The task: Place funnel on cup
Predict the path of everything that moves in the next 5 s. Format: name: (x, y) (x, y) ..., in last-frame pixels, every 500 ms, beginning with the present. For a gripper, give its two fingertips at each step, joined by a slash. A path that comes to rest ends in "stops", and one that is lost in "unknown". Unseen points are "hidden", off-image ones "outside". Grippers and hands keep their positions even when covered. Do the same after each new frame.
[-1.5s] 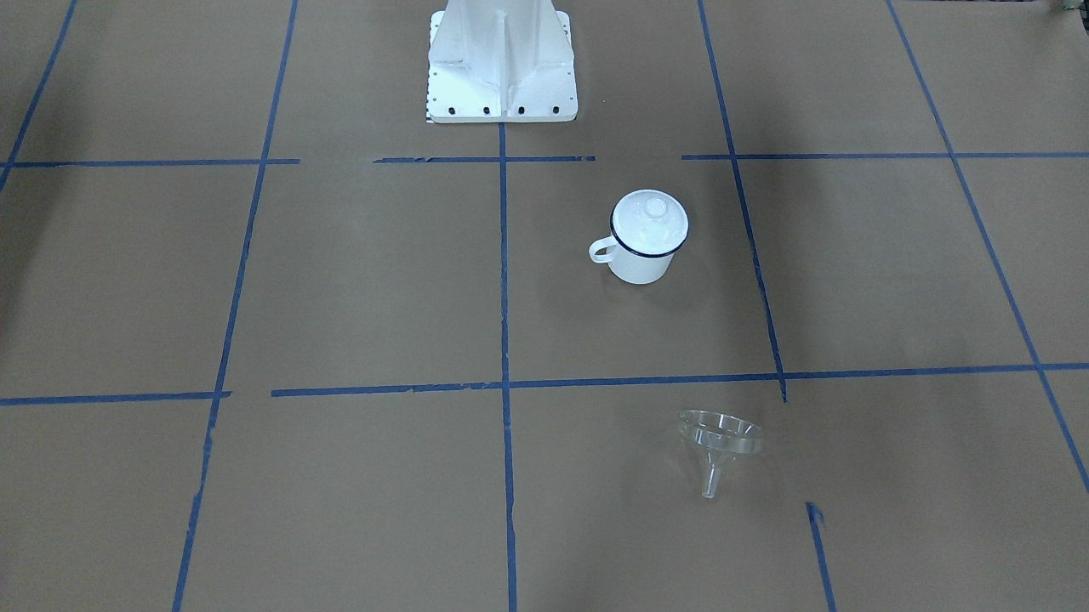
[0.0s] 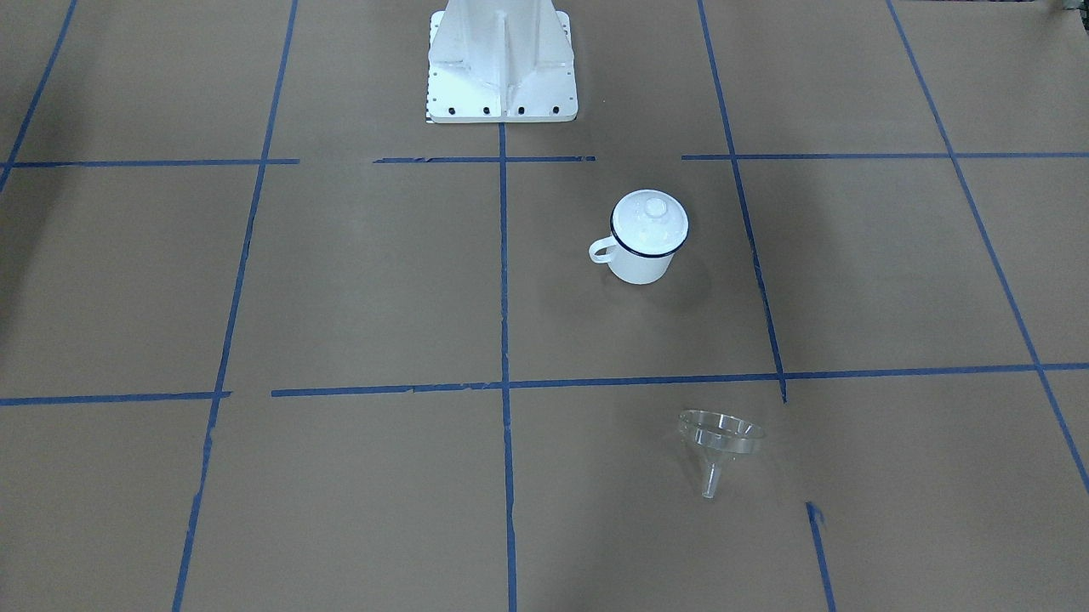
white round lid: (648, 219) (648, 219) (648, 219) (648, 219) (648, 219) (648, 219) (648, 219) (647, 221) (683, 200) (727, 175) (742, 181)
robot's left gripper: outside (971, 267)/(904, 239) (770, 235)/(708, 228) (695, 208)/(634, 214) (692, 214)/(634, 222) (689, 215)/(633, 222) (681, 210)/(626, 216) (667, 212)/(635, 216) (668, 201)/(645, 203) (746, 154)/(721, 151) (756, 195)/(734, 192)

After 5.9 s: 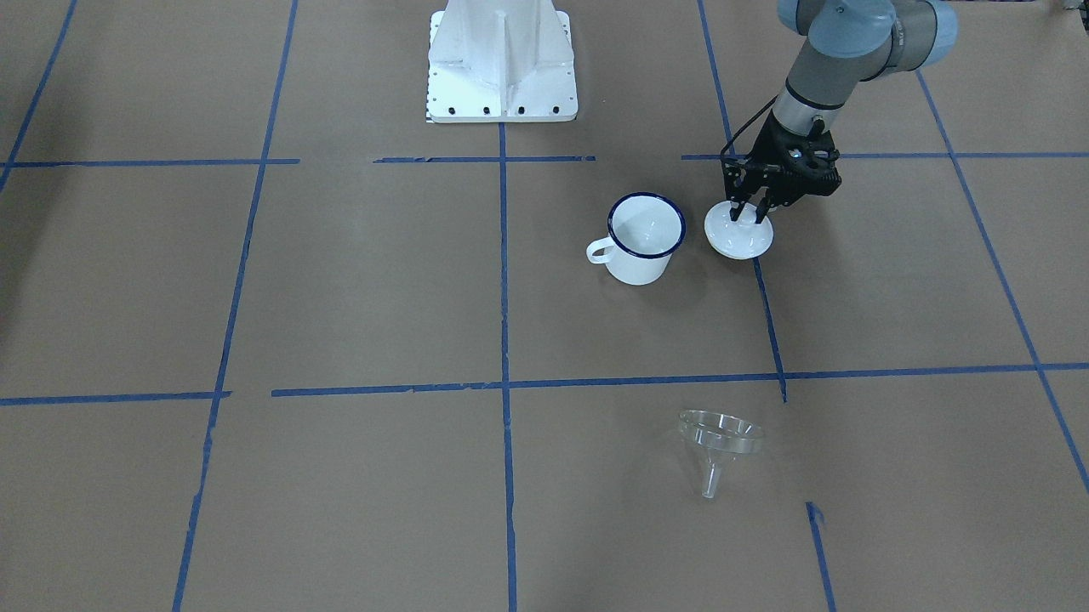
robot's left gripper: (754, 223)/(733, 221) (749, 227)/(729, 225) (748, 230)/(727, 228) (755, 232)/(721, 228) (766, 221)/(712, 218) (732, 253)/(696, 265) (694, 338)/(678, 363) (720, 407)/(712, 436) (729, 435)/(725, 452) (725, 449)/(725, 454) (723, 451)/(722, 452)

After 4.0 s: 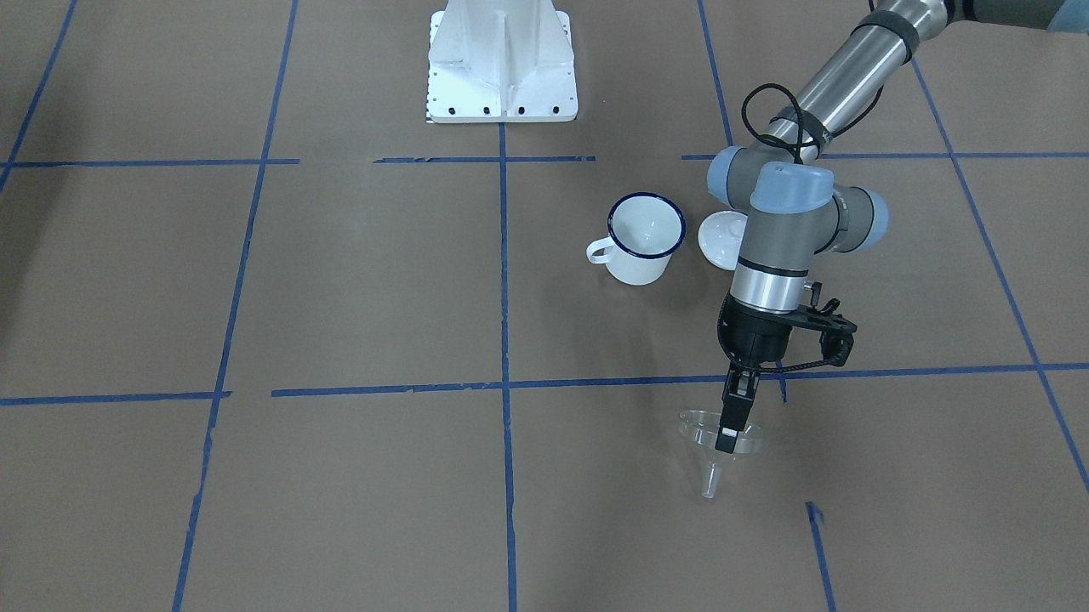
clear funnel: (718, 442) (713, 436) (708, 430) (705, 390) (702, 320) (699, 249) (696, 214) (676, 211) (662, 211) (656, 214) (654, 216)
robot's left gripper: (729, 435)/(725, 452) (725, 449)/(725, 454) (723, 451)/(722, 452) (676, 393)/(675, 394) (642, 274)/(641, 275) (646, 218)/(643, 219) (641, 231)/(638, 232) (629, 226)/(626, 227) (623, 219)/(620, 219) stops

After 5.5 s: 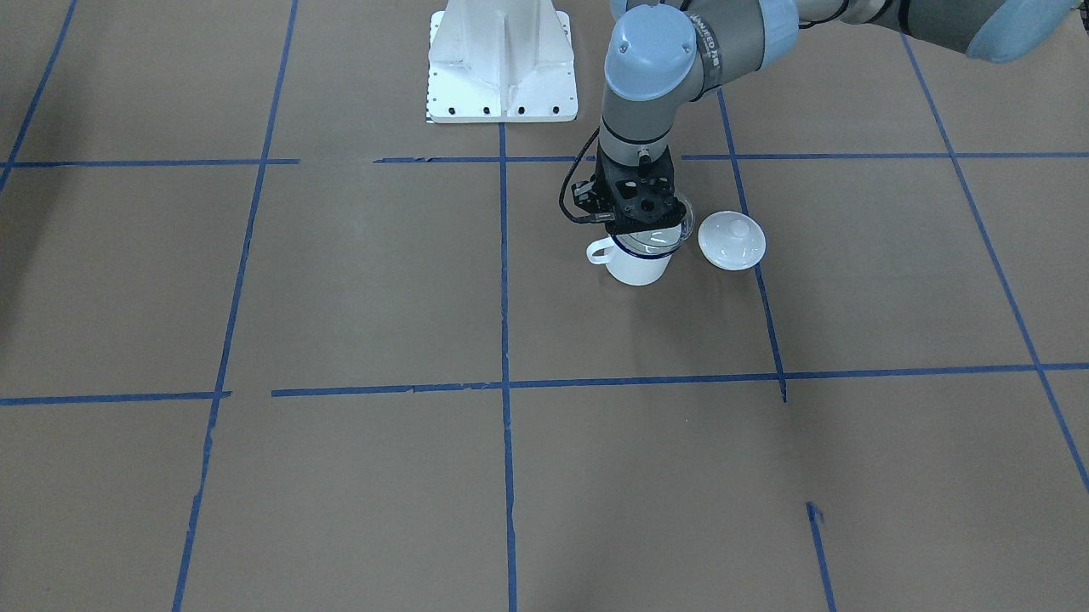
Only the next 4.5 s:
robot's left gripper: (619, 226)/(615, 226) (641, 218)/(595, 224) (751, 225)/(684, 217) (1001, 235)/(923, 218) outside/(1087, 198) outside/(1084, 175) stops

